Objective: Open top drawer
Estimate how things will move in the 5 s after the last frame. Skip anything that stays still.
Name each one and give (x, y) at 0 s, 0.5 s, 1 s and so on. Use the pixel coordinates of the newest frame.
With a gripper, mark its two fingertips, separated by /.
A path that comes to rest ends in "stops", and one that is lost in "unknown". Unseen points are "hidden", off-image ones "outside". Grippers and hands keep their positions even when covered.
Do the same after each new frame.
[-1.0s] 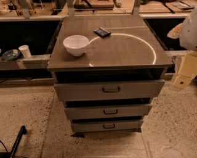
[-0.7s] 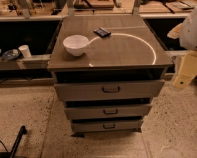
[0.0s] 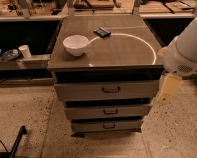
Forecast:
gray drawer with black handle: (109, 81) (109, 81) (109, 81) (109, 81) (109, 81) (109, 81) (109, 82) (110, 90) (111, 96) stops
robot gripper with yellow fingers: (159, 53)/(161, 102) (149, 71)/(149, 116) (142, 77)/(142, 119) (136, 77)/(137, 115) (131, 77)/(132, 112) (129, 78)/(131, 108) (128, 81)/(130, 103) (132, 91)/(136, 110) (136, 99)/(144, 119) (141, 110)/(152, 132) (143, 102)/(161, 143)

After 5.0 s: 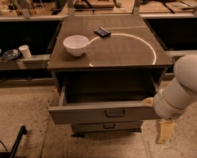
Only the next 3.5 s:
gray drawer with black handle: (111, 97) (111, 97) (111, 97) (111, 99) (112, 103) (112, 106) stops
robot gripper with yellow fingers: (143, 102)/(161, 143) (134, 96)/(150, 138) (129, 97)/(141, 136) (132, 103)/(141, 134) (136, 108)/(148, 142) (139, 114)/(152, 147) (145, 114)/(159, 149) (148, 113)/(163, 147)

